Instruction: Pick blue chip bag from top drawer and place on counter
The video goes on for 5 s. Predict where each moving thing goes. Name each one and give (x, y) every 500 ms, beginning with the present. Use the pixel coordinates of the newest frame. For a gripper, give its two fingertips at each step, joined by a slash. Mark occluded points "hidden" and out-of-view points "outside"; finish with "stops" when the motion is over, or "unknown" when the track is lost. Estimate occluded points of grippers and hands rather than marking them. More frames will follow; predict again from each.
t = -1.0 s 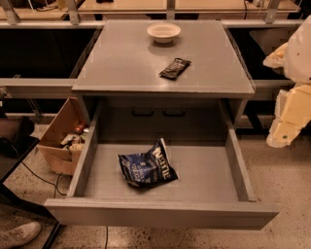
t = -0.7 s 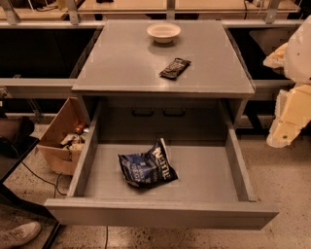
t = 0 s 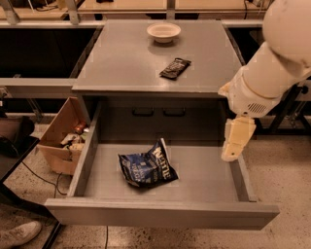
blue chip bag: (147, 167) (147, 167) (147, 167) (136, 170) (131, 169) (130, 169) (124, 169) (107, 131) (87, 88) (83, 70) (97, 58)
robot gripper: (228, 158)/(219, 92) (194, 177)/(186, 122) (174, 187)/(166, 140) (157, 177)/(152, 147) (150, 166)/(148, 160) (149, 164)/(148, 160) (144, 164)/(142, 159) (122, 123)/(121, 117) (98, 73)/(96, 68) (90, 54)/(89, 50) (106, 43)/(104, 39)

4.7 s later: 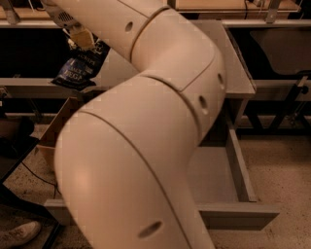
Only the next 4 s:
blue chip bag: (82, 64) (105, 55) (129, 46) (144, 45) (140, 55) (141, 55) (141, 59) (141, 64) (141, 64)
robot gripper: (88, 48)/(86, 44) (115, 40)/(113, 36) (141, 32)/(140, 28) (159, 35)/(157, 30) (156, 47)/(155, 42) (157, 47)/(155, 42) (155, 53)/(156, 35) (158, 54)/(161, 21) (173, 36)/(178, 1)

